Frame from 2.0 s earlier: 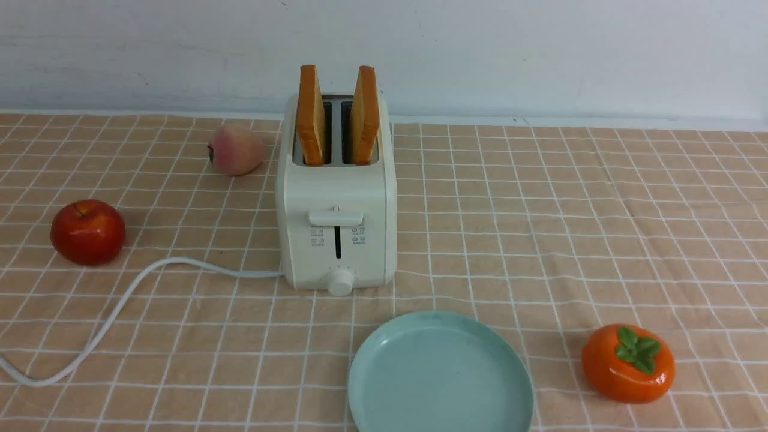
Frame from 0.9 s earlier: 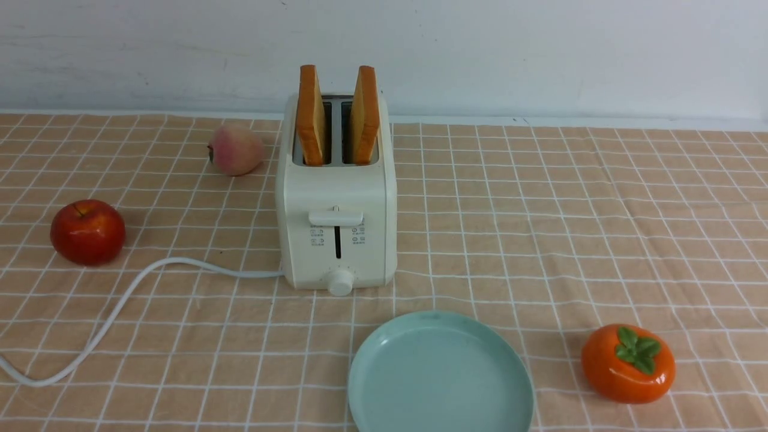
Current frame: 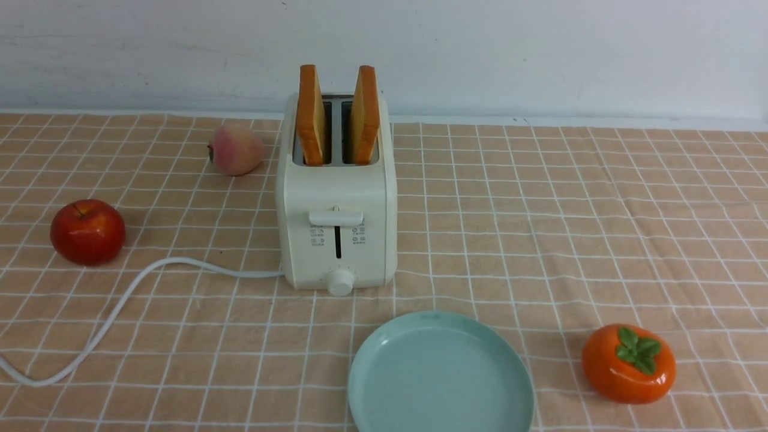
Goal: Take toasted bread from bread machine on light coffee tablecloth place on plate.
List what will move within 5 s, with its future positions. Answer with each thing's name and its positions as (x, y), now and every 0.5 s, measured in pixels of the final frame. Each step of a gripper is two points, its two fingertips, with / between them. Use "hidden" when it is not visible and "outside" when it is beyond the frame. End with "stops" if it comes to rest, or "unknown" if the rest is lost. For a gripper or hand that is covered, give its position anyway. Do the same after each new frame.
toasted bread slice: (365, 116) (365, 116) (365, 116) (365, 116) (366, 117) (401, 72) (448, 114) (436, 344) (425, 371) (420, 382) (420, 382)
light blue plate: (440, 380) (440, 380) (440, 380) (440, 380) (440, 380) (440, 380) (440, 380) (437, 380) (422, 375) (416, 373) (416, 373)
robot's left gripper: outside outside outside outside/(34, 306) (24, 352)/(63, 333) (30, 353)/(68, 333) (44, 353)/(81, 333) (44, 355)/(81, 335) (51, 353)/(87, 332) (185, 140)/(214, 122) (268, 110)/(313, 99)
robot's right gripper: outside outside outside (491, 134)/(511, 140) (356, 99)/(399, 99) (375, 60)/(386, 60) outside (442, 342)/(452, 346) (436, 342)/(481, 340) (583, 223)/(634, 203) (640, 251)/(688, 232)

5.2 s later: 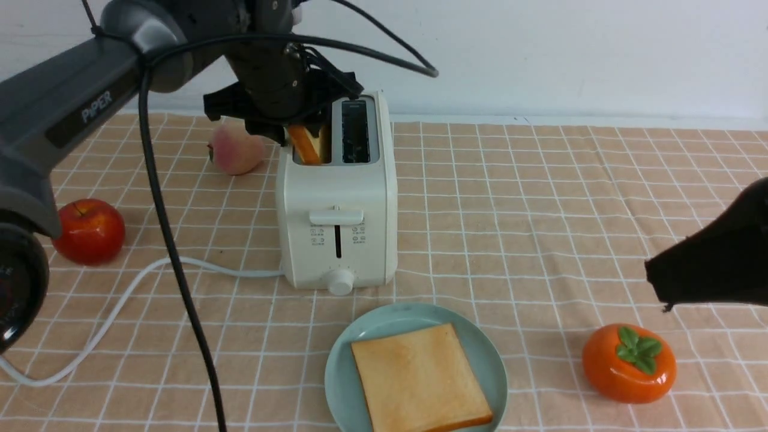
toasted bread slice: (304, 119) (263, 7) (433, 282) (427, 323) (417, 347) stops
robot's left gripper: (287, 134)/(317, 128) outside (409, 276)/(419, 270) (414, 345)/(431, 336) (318, 329)/(371, 317) (91, 269)/(114, 264) (29, 339)/(29, 339) (86, 338)/(86, 338) (92, 333)/(92, 333) (92, 333)/(92, 333) outside
robot's right gripper: (652, 281)/(698, 259) (667, 279)/(715, 255) (665, 261)/(714, 238) (668, 270)/(718, 246) (674, 273)/(724, 248) (749, 198)/outside outside outside outside stops

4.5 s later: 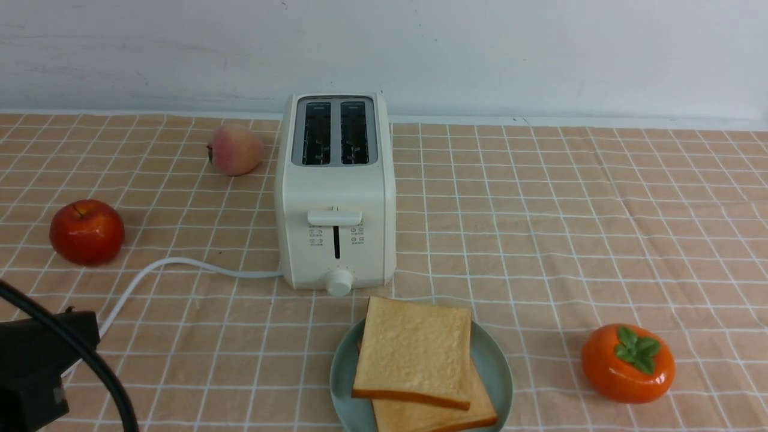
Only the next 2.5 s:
robot's left gripper: (92, 333)/(92, 333) outside outside outside stops

